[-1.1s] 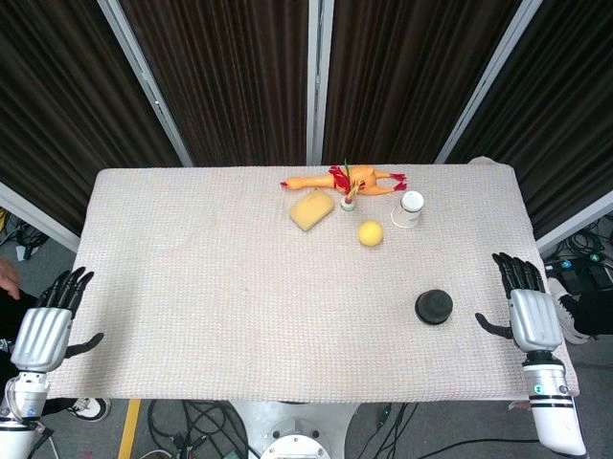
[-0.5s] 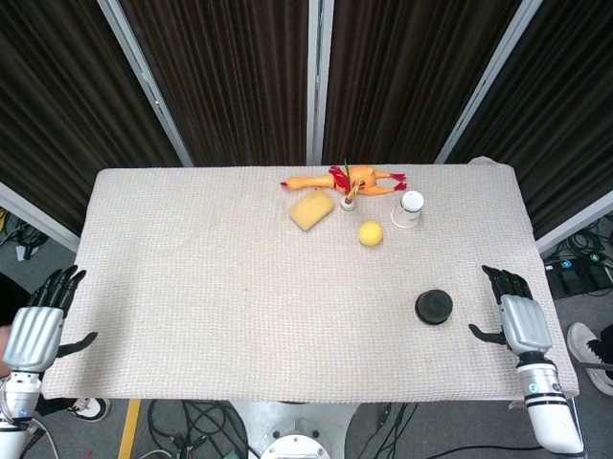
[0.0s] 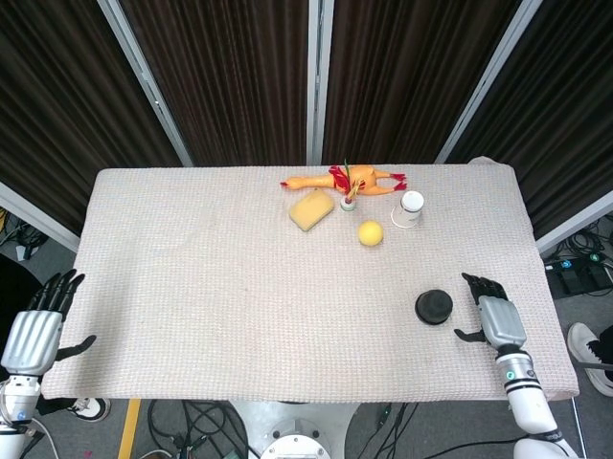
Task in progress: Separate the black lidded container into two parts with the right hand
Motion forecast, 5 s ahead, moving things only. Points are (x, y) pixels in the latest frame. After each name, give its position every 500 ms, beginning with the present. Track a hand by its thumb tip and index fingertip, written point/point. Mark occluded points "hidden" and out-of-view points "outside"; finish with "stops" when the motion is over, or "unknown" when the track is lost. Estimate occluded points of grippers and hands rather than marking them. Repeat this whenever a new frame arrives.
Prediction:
black cup-shaped lid: (434, 306) (434, 306) (434, 305) (433, 303) (433, 301) (437, 285) (445, 264) (441, 273) (431, 262) (380, 271) (394, 262)
black round container base: (433, 308) (433, 308) (433, 307) (432, 305) (432, 303) (436, 287) (443, 266) (439, 275) (428, 263) (379, 272) (393, 264)
right robot hand: (455, 330)/(463, 273) (438, 328)/(444, 273) (429, 326)/(435, 271) (427, 322)/(433, 269) (426, 319)/(434, 267) (428, 304)/(437, 253) (434, 286)/(443, 239) (429, 294)/(437, 249) (417, 284)/(427, 237) (376, 294)/(370, 252) (390, 285)/(386, 243)

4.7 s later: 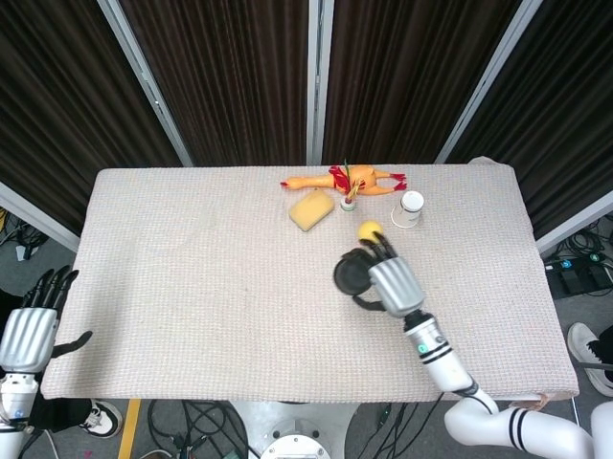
black cup-shaped lid: (354, 274) (420, 254) (399, 271) (386, 283) (383, 292) (384, 296) (384, 296) (383, 290) (405, 277) (434, 286) (434, 294)
black round container base: (354, 275) (420, 256) (398, 272) (385, 284) (383, 293) stops
right robot hand: (353, 297)/(343, 256) (414, 277)/(415, 234) (395, 292)/(390, 251) (384, 303)/(376, 264) (384, 313)/(372, 265) (389, 314)/(376, 260) (388, 311)/(378, 268) (385, 306)/(378, 270) (406, 294)/(404, 256) (433, 301)/(434, 266) (434, 310)/(434, 260)

